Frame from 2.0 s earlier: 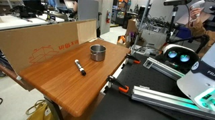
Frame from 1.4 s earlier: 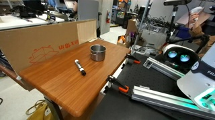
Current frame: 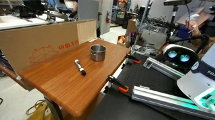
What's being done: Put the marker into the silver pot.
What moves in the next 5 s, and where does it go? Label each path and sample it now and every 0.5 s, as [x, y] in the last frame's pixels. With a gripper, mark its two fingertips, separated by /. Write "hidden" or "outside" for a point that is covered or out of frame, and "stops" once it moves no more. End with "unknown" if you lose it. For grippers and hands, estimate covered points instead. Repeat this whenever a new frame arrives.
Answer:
gripper: outside [148, 1]/outside [132, 20]/[118, 22] [117, 33]/[102, 37] [105, 41]/[89, 47] [97, 47]/[81, 54] [93, 53]/[79, 62] [87, 57]/[73, 67] [86, 60]/[72, 70] [86, 61]/[73, 70] [82, 62]/[76, 67]

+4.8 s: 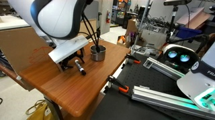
black and white marker: [80, 67] [83, 66] [79, 63] [76, 57] [79, 43] [92, 33] [97, 32] [100, 38] [100, 46] hidden hidden
gripper: [83, 62]/[74, 69] [82, 62]/[79, 65] [81, 62]/[78, 64] [73, 53]/[69, 55] [76, 37]/[72, 38] [93, 28]/[89, 28] [98, 26]/[94, 26] [100, 32]/[96, 32] [99, 39]/[96, 39] [101, 41]/[91, 43] [102, 40]/[88, 42]

